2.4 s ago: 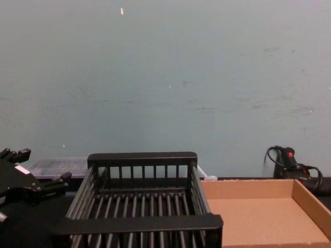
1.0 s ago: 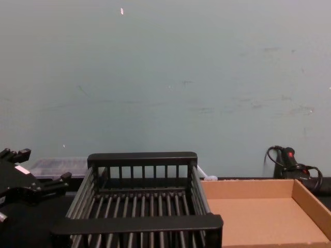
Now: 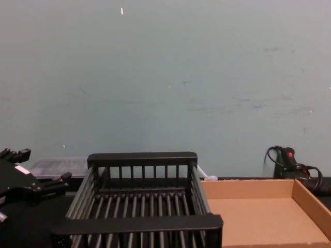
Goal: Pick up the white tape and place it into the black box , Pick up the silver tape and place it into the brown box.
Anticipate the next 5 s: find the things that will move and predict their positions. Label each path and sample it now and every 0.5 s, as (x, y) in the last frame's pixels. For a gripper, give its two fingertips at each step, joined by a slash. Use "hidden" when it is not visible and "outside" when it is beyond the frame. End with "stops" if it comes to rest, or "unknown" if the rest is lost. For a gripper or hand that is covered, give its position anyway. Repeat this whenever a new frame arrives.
silver tape roll: hidden hidden hidden (328, 208) (318, 206) (312, 219) (311, 228) stops
right gripper: outside outside outside outside (319, 192)/(323, 188) (315, 193)/(328, 184) (308, 195)/(330, 179) (310, 205)/(330, 185) (316, 221)/(330, 199) (319, 230)/(330, 208) outside

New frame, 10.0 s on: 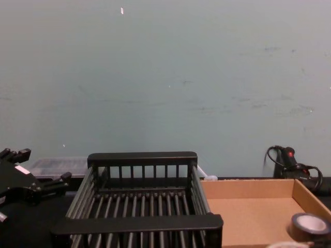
white tape roll: (291, 247) (270, 224) (248, 200) (222, 184) (194, 183) (176, 182) (173, 188) (170, 216) (169, 228) stops
right gripper: (310, 247)/(315, 243) (286, 217)/(290, 213) (261, 187)/(266, 183) (232, 168)/(236, 163) (204, 166)/(209, 162) (186, 165)/(191, 161) (182, 166)/(189, 160) (176, 169)/(196, 156) (170, 172)/(202, 151) (190, 161)/(221, 138) (239, 151)/(278, 130)

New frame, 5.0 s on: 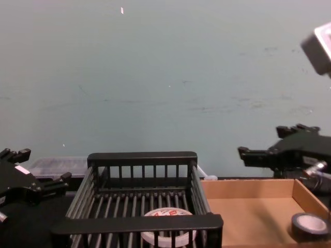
right gripper: (239, 151)/(278, 130) (260, 177)/(301, 155) (265, 184)/(307, 162) (265, 184)/(307, 162) (265, 184)/(306, 162) (265, 184)/(306, 162) (265, 184)/(306, 162) (265, 184)/(306, 162) (291, 183)/(330, 161) (311, 180)/(330, 158) (320, 178)/(330, 157)

